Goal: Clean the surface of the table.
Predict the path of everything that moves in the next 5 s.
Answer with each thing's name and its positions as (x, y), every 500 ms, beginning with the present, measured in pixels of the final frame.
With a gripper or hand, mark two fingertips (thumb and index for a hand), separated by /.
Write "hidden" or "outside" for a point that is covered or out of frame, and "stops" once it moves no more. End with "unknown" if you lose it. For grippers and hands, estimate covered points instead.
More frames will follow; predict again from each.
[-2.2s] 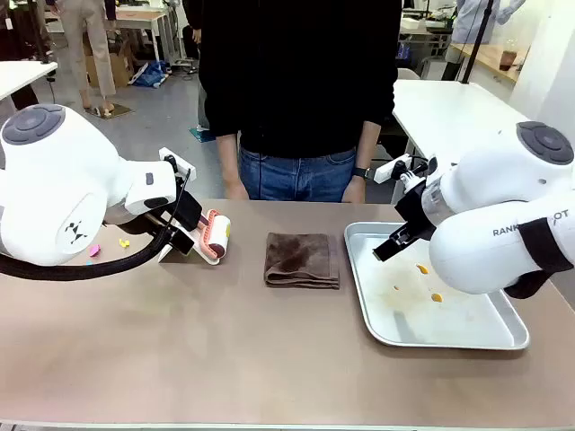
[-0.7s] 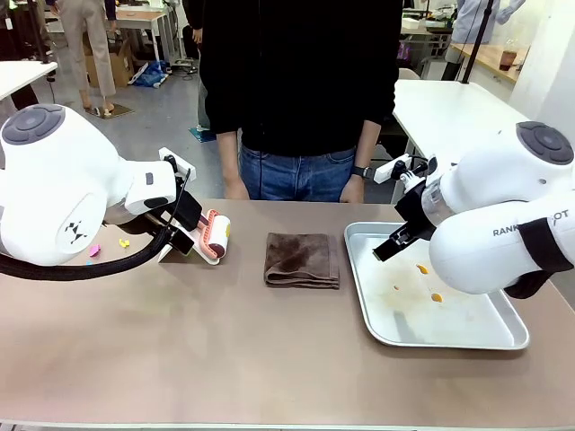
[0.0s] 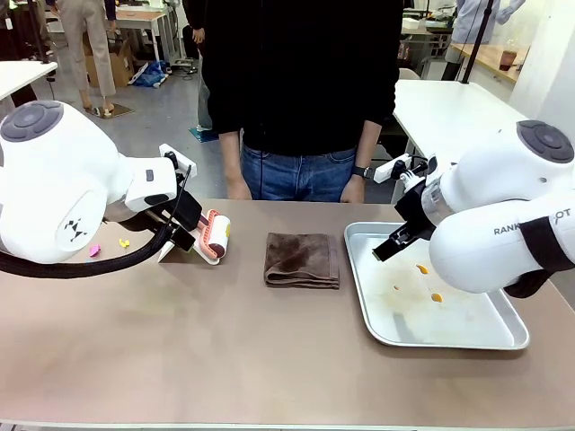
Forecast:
hand on the left: (251, 205)/(243, 216) (251, 205)/(243, 216) (252, 205)/(244, 216) (252, 205)/(244, 216) (252, 205)/(244, 216) (252, 205)/(243, 216) (251, 205)/(243, 216) (252, 205)/(244, 216) (259, 204)/(252, 216) (264, 204)/(257, 215) (268, 202)/(261, 214)
hand on the right: (341, 204)/(348, 216) (342, 204)/(348, 217) (342, 205)/(349, 217) (342, 205)/(349, 217) (342, 205)/(349, 217) (342, 205)/(349, 217) (342, 206)/(348, 219) (343, 207)/(348, 219) (351, 202)/(356, 216) (365, 194)/(371, 209) (375, 191)/(380, 207)
robot's left gripper: (189, 249)/(157, 229) (191, 221)/(157, 201) (120, 185)/(86, 175) outside outside outside outside outside (45, 124)/(30, 154) (120, 145)/(92, 165) (145, 163)/(116, 183)
robot's right gripper: (405, 235)/(376, 255) (428, 225)/(397, 236) (497, 218)/(474, 200) outside outside outside outside outside (484, 183)/(464, 150) (384, 223)/(347, 207) (358, 239)/(320, 227)

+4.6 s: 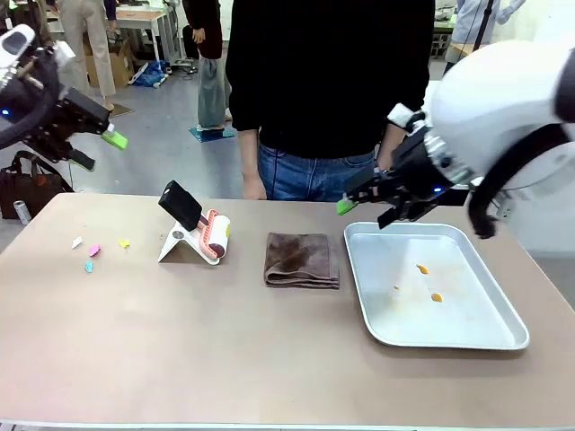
hand on the left: (265, 204)/(258, 215) (269, 201)/(261, 214) (260, 203)/(252, 215) (253, 204)/(245, 216) (249, 205)/(241, 217) (247, 206)/(239, 218) stops
hand on the right: (368, 192)/(374, 207) (376, 191)/(382, 207) (367, 198)/(373, 212) (358, 203)/(365, 217) (348, 205)/(354, 218) (342, 206)/(348, 218) (339, 206)/(346, 218) stops
robot's left gripper: (128, 149)/(100, 168) (149, 164)/(121, 183) (166, 172)/(138, 191) (176, 184)/(148, 202) (181, 193)/(152, 210) (190, 194)/(162, 212) (191, 195)/(163, 212) (193, 196)/(164, 212) (193, 196)/(165, 213) (194, 196)/(166, 212) (195, 190)/(166, 207)
robot's right gripper: (375, 227)/(337, 213) (357, 239)/(319, 227) (356, 239)/(319, 226) (351, 245)/(313, 234) (327, 245)/(289, 238) (328, 248)/(289, 244) (335, 257)/(297, 252) stops

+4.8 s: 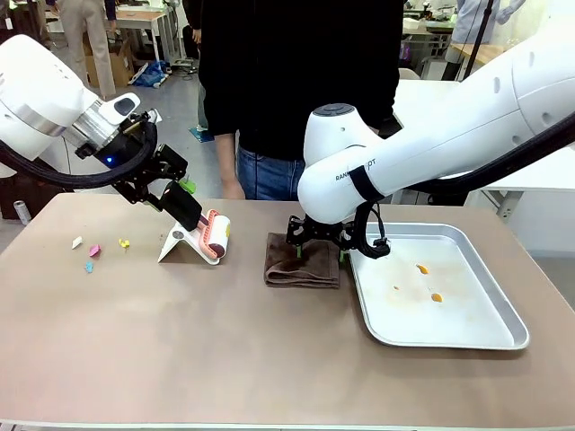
pink lint roller with black handle: (198, 222) (198, 222) (198, 222) (199, 221) (201, 220) (202, 213) (202, 185) (164, 160) (74, 144) (2, 141) (2, 177)
brown cloth: (302, 260) (302, 260) (302, 260) (303, 261) (303, 261) (302, 260) (300, 245) (320, 212) (404, 206) (476, 199) (491, 196)
robot's left gripper: (194, 192)/(165, 209) (196, 190)/(167, 207) (190, 201)/(181, 206) (185, 205)/(185, 205) (188, 203)/(181, 207) (189, 199)/(182, 202) (190, 167)/(183, 172) (139, 134)/(135, 143) (0, 94)/(3, 108) outside outside
robot's right gripper: (338, 260)/(300, 255) (338, 260)/(300, 255) (324, 263)/(309, 260) (314, 260)/(313, 260) (315, 260)/(311, 260) (313, 260)/(310, 259) (308, 235)/(304, 233) (329, 204)/(327, 200) (423, 206)/(423, 201) (494, 186)/(496, 181) (506, 183)/(509, 178)

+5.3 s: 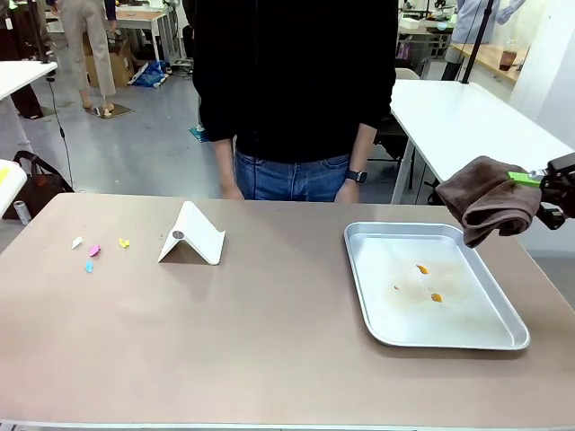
brown cloth: (489, 198) (489, 198) (489, 198) (489, 198) (489, 198) (487, 201) (491, 217) (492, 231) (489, 237) (485, 255) (477, 270)
hand on the right: (334, 206)/(341, 219) (333, 205)/(340, 218) (337, 202)/(347, 217) (358, 188)/(385, 213) (363, 186)/(395, 213) stops
robot's right gripper: (504, 185)/(506, 180) (504, 185)/(507, 180) (504, 185)/(507, 180) (504, 185)/(507, 180) (504, 185)/(507, 180) (503, 186)/(506, 181) (494, 209)/(495, 205) (501, 219)/(498, 217) (493, 226)/(490, 226) (489, 252)/(485, 252) (478, 258)/(474, 257)

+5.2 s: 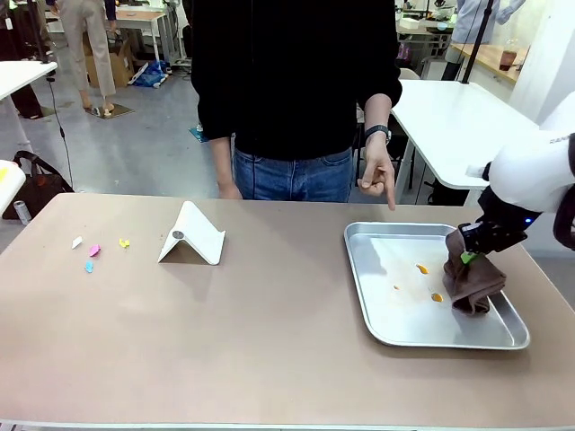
brown cloth: (472, 272) (451, 277) (429, 280) (411, 282) (405, 281) (417, 278) (429, 275) (432, 271) (434, 268) (432, 250) (464, 219)
hand on the left: (243, 208)/(234, 220) (237, 209)/(229, 221) (227, 214)/(219, 226) (222, 215)/(215, 227) (227, 212)/(220, 224) (239, 209)/(232, 221) (252, 206)/(244, 218) stops
hand on the right: (361, 185)/(393, 210) (344, 187)/(360, 204) (340, 200)/(347, 212) (344, 207)/(352, 219) (346, 207)/(354, 219) stops
robot's right gripper: (470, 261)/(466, 261) (441, 268)/(437, 268) (416, 276)/(412, 276) (393, 279)/(390, 279) (387, 278)/(383, 278) (401, 276)/(397, 277) (427, 271)/(423, 271) (443, 270)/(439, 270) (438, 266)/(434, 264) (429, 237)/(427, 234) (458, 205)/(460, 201)

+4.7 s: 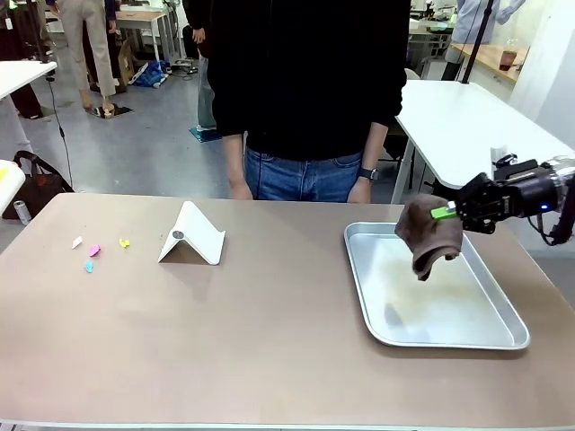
pink lint roller with black handle: (3, 185) (3, 185) (3, 185) (3, 185) (3, 185) (3, 185) (3, 185) (4, 203) (7, 209) (9, 217) (11, 225)
brown cloth: (429, 233) (487, 209) (521, 201) (527, 202) stops
robot's right gripper: (433, 221)/(433, 218) (488, 196)/(490, 192) (539, 188)/(542, 184) stops

